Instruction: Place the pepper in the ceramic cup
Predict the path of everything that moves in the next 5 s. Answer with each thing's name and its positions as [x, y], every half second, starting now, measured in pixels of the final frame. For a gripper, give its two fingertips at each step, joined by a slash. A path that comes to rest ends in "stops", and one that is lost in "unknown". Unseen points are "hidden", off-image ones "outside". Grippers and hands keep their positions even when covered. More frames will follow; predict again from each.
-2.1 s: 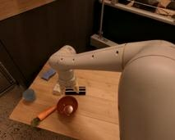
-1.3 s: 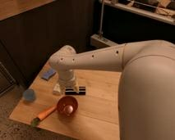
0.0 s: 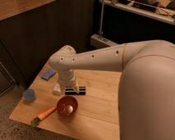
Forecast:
robot's right gripper: [61, 92]/[78, 90] [61, 92]/[78, 90] [61, 92]/[78, 90] [57, 98]/[73, 89] [53, 104]/[66, 90] [50, 109]/[58, 92] [42, 120]/[46, 101] [40, 126]/[42, 108] [40, 128]/[39, 111] [40, 124]/[39, 108] [39, 123]/[39, 108]

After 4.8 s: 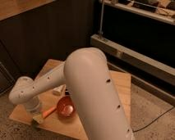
orange toy carrot: [44, 115] [44, 115] [44, 115] [42, 115] [36, 113] [32, 106] [28, 98] [25, 93] [22, 92] [19, 90] [16, 91]
robot's right gripper: [40, 123]/[39, 108] [40, 123]/[39, 108] [41, 124]/[41, 110] [40, 119]/[40, 115] [32, 113]/[32, 112] [28, 104]/[29, 103] [23, 95]/[24, 94] [19, 91]/[19, 89] [16, 90]/[16, 88] [12, 89]/[12, 88] [10, 89]/[10, 88]

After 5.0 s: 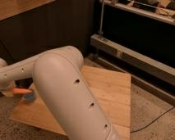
orange toy carrot: [16, 91] [20, 86] [22, 87] [24, 88] [24, 90] [23, 90] [22, 90] [23, 90] [24, 91] stops
robot's right gripper: [10, 89]/[10, 88] [14, 84]/[14, 83] [16, 83]/[16, 81] [17, 84]/[17, 83] [15, 86]/[16, 85] [14, 87]/[14, 86] [14, 86]/[14, 85] [14, 87]/[15, 85] [15, 87]/[16, 86] [16, 90]/[17, 86] [14, 96]/[19, 81]

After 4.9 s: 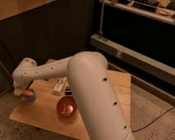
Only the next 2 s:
orange toy carrot: [24, 92] [24, 93] [23, 95] stops
robot's right gripper: [15, 94]/[19, 83] [15, 97]/[20, 81] [17, 97]/[22, 82] [17, 97]/[23, 81] [22, 91]/[27, 75]

